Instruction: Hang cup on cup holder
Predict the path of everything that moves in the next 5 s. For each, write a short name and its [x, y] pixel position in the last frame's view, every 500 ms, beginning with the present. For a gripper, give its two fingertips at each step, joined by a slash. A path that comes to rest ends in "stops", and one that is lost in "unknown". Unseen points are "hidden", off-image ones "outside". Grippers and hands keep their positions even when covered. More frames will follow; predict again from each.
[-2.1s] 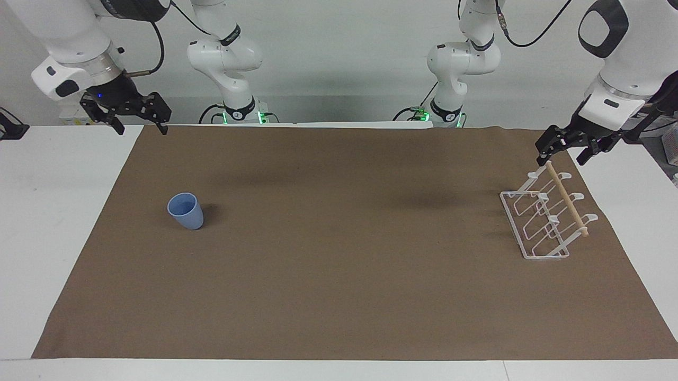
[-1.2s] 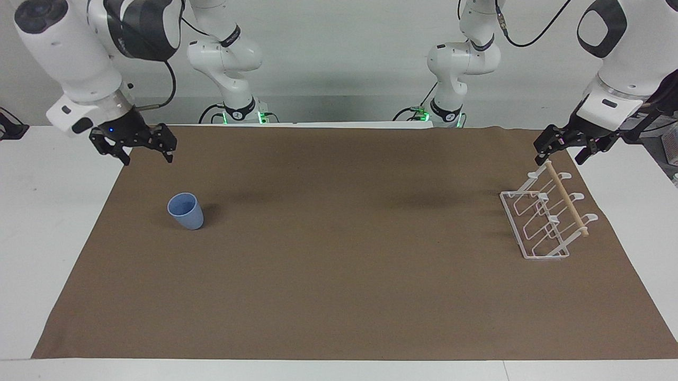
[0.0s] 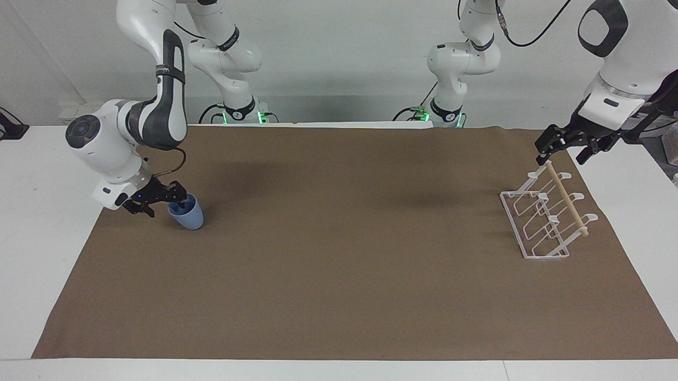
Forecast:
blue plastic cup: [186, 211] [188, 211] [217, 198] [277, 173] [356, 150] [399, 143] [400, 145] [397, 149] stops
robot's left gripper: [542, 161]/[579, 160] [543, 162]/[580, 160] [543, 162]/[580, 161] [541, 163]/[578, 162] [524, 163]/[557, 158] [469, 168]/[483, 151] [446, 169]/[442, 148] [419, 166]/[418, 144] [401, 175]/[400, 152] stops
robot's right gripper: [154, 214]/[183, 206] [168, 215]/[180, 212] [184, 208]/[186, 207] [260, 183]/[261, 182] [353, 153]/[354, 152] [389, 148]/[389, 147] [387, 149]/[387, 149] stops

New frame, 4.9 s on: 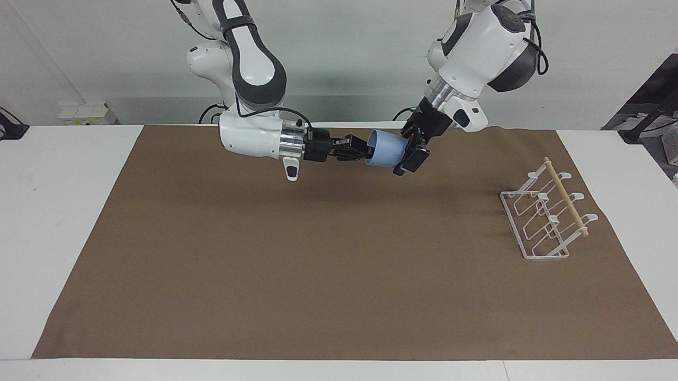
blue plastic cup: [392, 151] [416, 153] [470, 169] [538, 186] [579, 203] [584, 209] [569, 213] [561, 217] [561, 220] [538, 227] [538, 229]
robot's left gripper: [398, 174]/[397, 156] [418, 174]/[415, 156] [487, 188]/[480, 169] [558, 200]/[552, 179] [614, 220]/[615, 195] [602, 226]/[609, 201] [583, 229]/[591, 205] [575, 233]/[584, 211] [576, 237]/[585, 215] [577, 238]/[589, 209] [570, 225]/[586, 198]
robot's right gripper: [382, 153]/[382, 153] [374, 158]/[383, 151] [328, 182]/[348, 169] [254, 205]/[282, 197] [184, 195]/[219, 192] [139, 145]/[179, 146] stops

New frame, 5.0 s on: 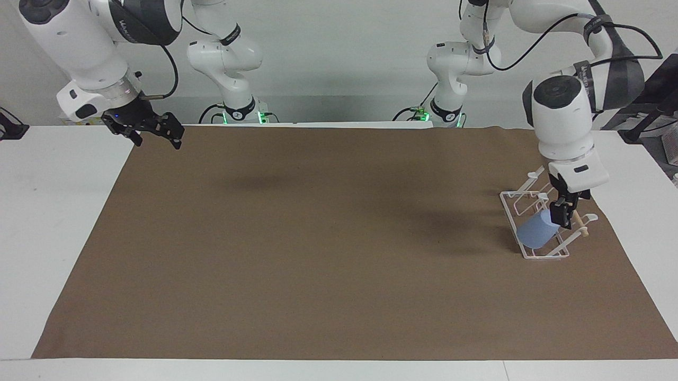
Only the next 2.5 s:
robot's left gripper: [571, 226]/[587, 198] [541, 198]/[572, 183] [528, 181]/[564, 178] [535, 176]/[573, 173] [537, 173]/[575, 170] [533, 164]/[571, 163]

